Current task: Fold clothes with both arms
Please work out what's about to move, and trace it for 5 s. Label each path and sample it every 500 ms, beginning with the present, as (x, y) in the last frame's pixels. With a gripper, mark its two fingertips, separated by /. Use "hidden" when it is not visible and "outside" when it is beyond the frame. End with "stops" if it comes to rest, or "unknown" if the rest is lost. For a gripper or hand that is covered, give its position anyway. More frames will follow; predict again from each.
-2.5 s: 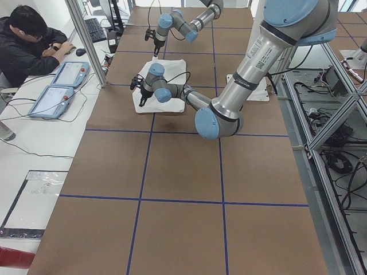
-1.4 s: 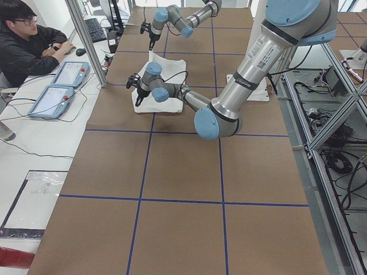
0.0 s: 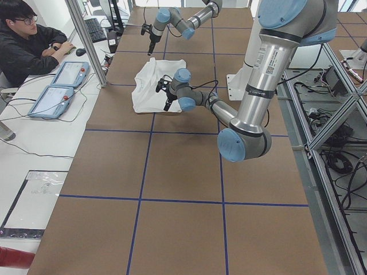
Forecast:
white garment: (159, 87) (159, 87) (159, 87) (157, 90) (153, 97) (149, 103) (145, 105) (142, 107) stops
robot's left gripper: (167, 110)/(171, 99) (173, 113)/(177, 103) (177, 111)/(179, 105) (179, 109)/(179, 109) (156, 121)/(156, 121) (120, 126)/(121, 126) (108, 121)/(109, 119) (109, 119)/(116, 111) (110, 120)/(119, 111) stops
robot's right gripper: (149, 56)/(151, 48) (150, 57)/(152, 49) (150, 57)/(152, 49) (150, 57)/(152, 49) (150, 58)/(152, 50) (150, 59)/(152, 52) (152, 63)/(154, 56) (152, 72)/(156, 65) (157, 83)/(160, 77) (161, 85)/(163, 81) (162, 86)/(165, 82)

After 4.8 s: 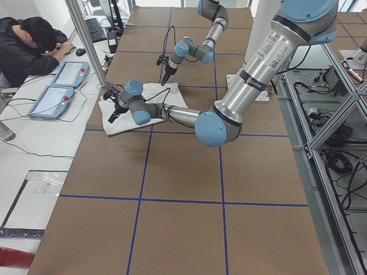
white garment: (140, 107) (140, 107) (140, 107) (140, 107) (140, 107) (147, 103) (157, 97) (161, 95) stops
robot's right gripper: (162, 86)/(164, 82) (163, 86)/(165, 82) (163, 87)/(165, 83) (164, 87)/(165, 84) (165, 86)/(165, 86) (165, 81)/(165, 81) (177, 74)/(177, 74) (187, 76)/(188, 76) (190, 77)/(190, 76) (178, 74)/(179, 68) (164, 81)/(167, 72)

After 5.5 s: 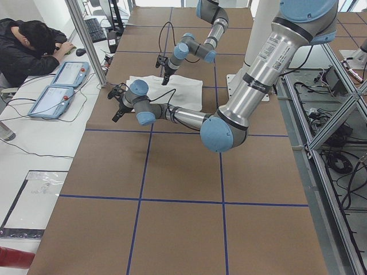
robot's right gripper: (163, 86)/(165, 76) (168, 90)/(169, 80) (171, 90)/(171, 79) (173, 87)/(172, 76) (178, 76)/(176, 65) (177, 66)/(174, 55) (165, 71)/(165, 62) (156, 81)/(157, 75) (155, 81)/(156, 78) stops

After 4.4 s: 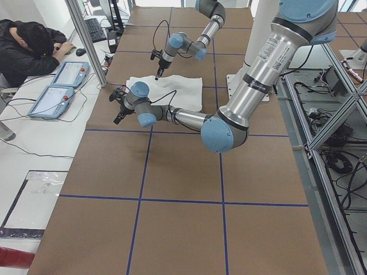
robot's left gripper: (116, 123)/(125, 113) (116, 122)/(125, 112) (117, 122)/(125, 112) (117, 123)/(125, 113) (120, 117)/(129, 107) (148, 112)/(154, 100) (179, 113)/(183, 100) (192, 113)/(193, 101) (195, 113)/(196, 101) stops
robot's right gripper: (156, 80)/(156, 80) (157, 80)/(157, 80) (158, 78)/(158, 78) (158, 79)/(159, 76) (160, 75)/(161, 69) (177, 65)/(177, 60) (193, 63)/(194, 58) (198, 66)/(199, 60) stops

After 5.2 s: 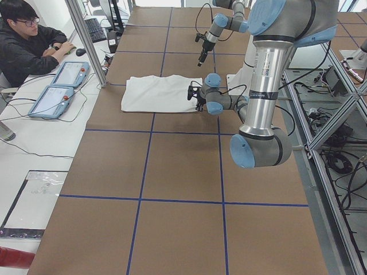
white garment: (163, 95) (163, 94) (163, 94) (163, 94) (163, 93) (163, 93) (163, 93) (163, 93) (164, 93) (164, 92) (173, 90)
robot's left gripper: (196, 111)/(197, 105) (197, 107)/(197, 107) (197, 105)/(197, 104) (198, 104)/(198, 104) (197, 103)/(198, 103) (197, 103)/(197, 103) (197, 103)/(197, 103) (197, 103)/(197, 103) (198, 102)/(198, 101) (199, 96)/(199, 96) (205, 83)/(205, 82)
robot's right gripper: (198, 67)/(199, 61) (198, 67)/(200, 62) (196, 73)/(200, 69) (195, 79)/(200, 76) (195, 83)/(201, 80) (197, 84)/(203, 80) (197, 86)/(202, 82) (197, 86)/(201, 84) (199, 85)/(199, 85) (199, 79)/(200, 79) (202, 65)/(203, 65)

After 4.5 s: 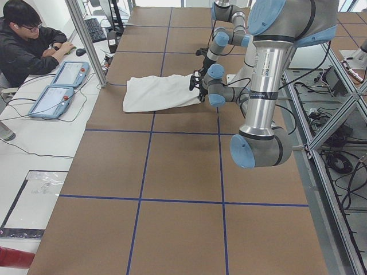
white garment: (164, 92) (174, 90) (182, 88) (178, 90) (174, 92) (171, 94) (169, 95) stops
robot's left gripper: (199, 96)/(199, 96) (206, 82)/(206, 82) (212, 70)/(212, 70) (203, 76)/(203, 76) (178, 83)/(178, 83) (157, 94)/(157, 94) (150, 104)/(150, 103) (148, 104)/(149, 101) (137, 109)/(144, 99) (136, 114)/(143, 104) (136, 114)/(143, 104)
robot's right gripper: (199, 78)/(200, 78) (203, 65)/(203, 65) (206, 54)/(207, 53) (199, 57)/(199, 57) (178, 60)/(179, 60) (159, 72)/(160, 72) (154, 79)/(155, 78) (154, 79)/(155, 78) (152, 81)/(159, 76) (150, 83)/(158, 78) (146, 86)/(151, 79)

